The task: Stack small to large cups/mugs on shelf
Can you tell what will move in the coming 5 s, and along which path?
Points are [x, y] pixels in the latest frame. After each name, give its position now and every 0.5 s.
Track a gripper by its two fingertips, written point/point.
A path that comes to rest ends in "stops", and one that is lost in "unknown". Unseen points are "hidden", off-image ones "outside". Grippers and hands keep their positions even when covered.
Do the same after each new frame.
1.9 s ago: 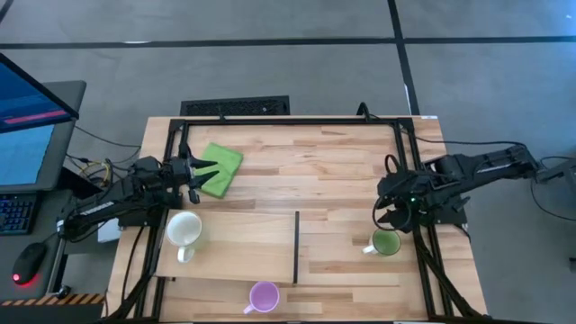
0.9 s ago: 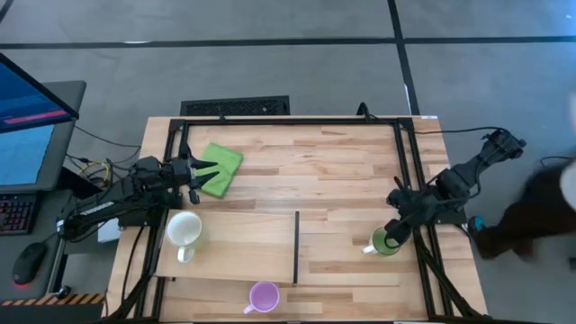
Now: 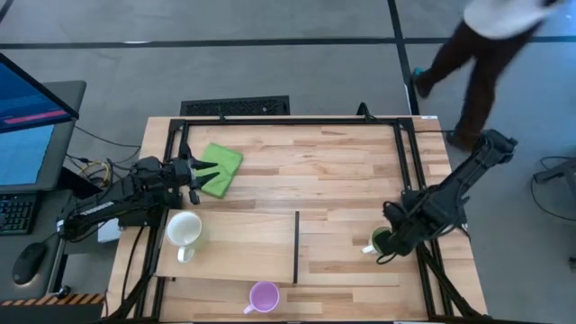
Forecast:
robot's right gripper: [387, 244]/[399, 236] [385, 246]/[397, 238] [381, 251]/[392, 243] [382, 250]/[394, 242] [383, 248]/[395, 240] [385, 247]/[396, 239] [390, 244]/[392, 243] [390, 244]/[392, 243] [391, 243]/[392, 243] [390, 242]/[391, 242] [381, 231]/[382, 230]

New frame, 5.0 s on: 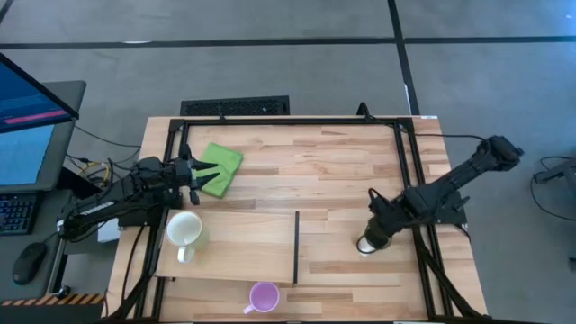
white mug with green interior: [376, 238] [371, 214] [352, 188] [312, 172] [288, 176] [288, 183] stops
robot's left gripper: [218, 165]/[220, 173] [218, 165]/[220, 173] [219, 168]/[220, 175] [220, 172]/[220, 180] [220, 175]/[220, 182] stops
robot's right gripper: [381, 231]/[382, 230] [375, 204]/[375, 203] [355, 176]/[355, 175] [314, 161]/[315, 160] [288, 165]/[288, 164] [288, 173]/[288, 172] [286, 176]/[286, 175] [285, 177]/[286, 173] [285, 177]/[286, 173] [286, 178]/[287, 173] [284, 172]/[285, 168]

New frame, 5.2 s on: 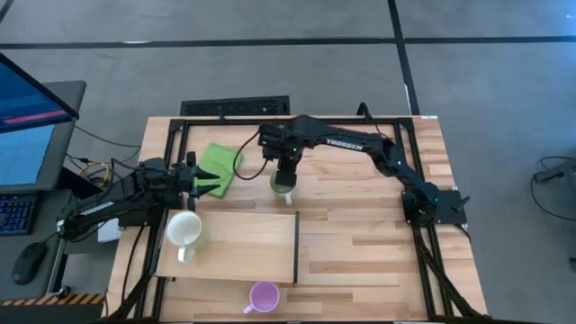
robot's left gripper: [220, 178]/[220, 185] [220, 178]/[220, 185] [220, 178]/[220, 185] [220, 179]/[220, 186] [220, 179]/[220, 186] [220, 179]/[220, 186] [220, 179]/[220, 186] [220, 175]/[220, 182] [218, 173]/[218, 180] [240, 163]/[240, 170] [260, 153]/[261, 160]
robot's right gripper: [284, 169]/[285, 164] [290, 159]/[291, 154] [312, 148]/[313, 142] [331, 135]/[332, 130] [344, 149]/[345, 144] [352, 159]/[353, 154] [351, 167]/[352, 163] [348, 175]/[349, 171] stops

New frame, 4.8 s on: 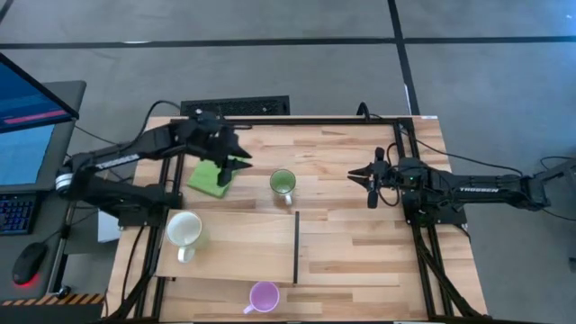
robot's left gripper: [252, 157]/[252, 164] [267, 148]/[268, 154] [274, 150]/[276, 157] [276, 157]/[277, 163] [278, 164]/[279, 171] [280, 167]/[281, 174] [278, 162]/[279, 169] [278, 168]/[280, 174] stops

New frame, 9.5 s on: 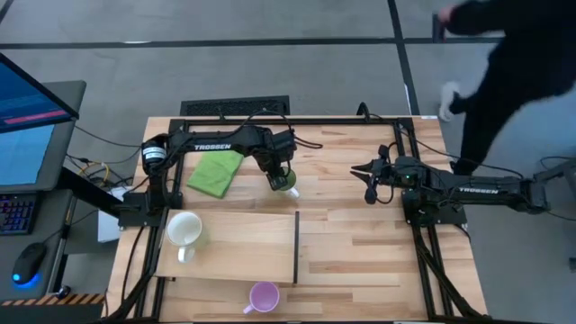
white mug with green interior: [285, 181] [285, 181] [285, 181] [285, 181] [283, 183] [282, 183] [278, 181] [270, 178] [259, 180] [250, 202] [239, 224]
robot's left gripper: [277, 170]/[279, 175] [279, 168]/[281, 174] [280, 167]/[282, 173] [278, 169]/[280, 174] [279, 172]/[279, 172] [279, 169]/[279, 169] [275, 168]/[275, 168] [268, 162]/[268, 162] [254, 161]/[254, 161] [249, 184]/[249, 184] [241, 208]/[241, 208]

